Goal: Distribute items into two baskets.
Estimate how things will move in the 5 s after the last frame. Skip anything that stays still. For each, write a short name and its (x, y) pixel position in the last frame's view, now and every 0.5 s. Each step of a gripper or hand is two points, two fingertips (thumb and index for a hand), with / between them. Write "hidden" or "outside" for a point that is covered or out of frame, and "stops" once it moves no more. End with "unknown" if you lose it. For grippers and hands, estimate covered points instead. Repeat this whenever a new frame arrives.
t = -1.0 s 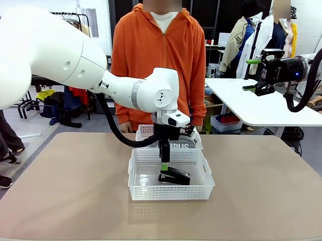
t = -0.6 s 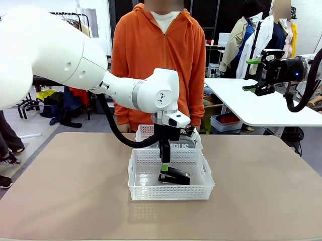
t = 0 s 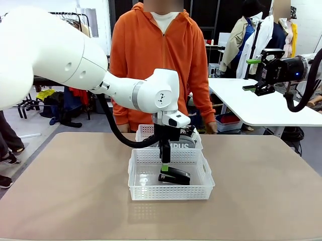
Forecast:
hand on the right: (210, 133)/(214, 137) (197, 132)/(199, 137) (206, 131)/(211, 135) (204, 132)/(208, 136) (199, 132)/(201, 137) (193, 134)/(196, 139) (190, 136)/(193, 141) stops
robot's left gripper: (165, 170)/(163, 158) (164, 170)/(161, 160) (149, 151)/(142, 148) (132, 128)/(124, 133) (134, 131)/(125, 135) (132, 122)/(119, 131) (122, 76)/(113, 98) (108, 62)/(106, 87) stops

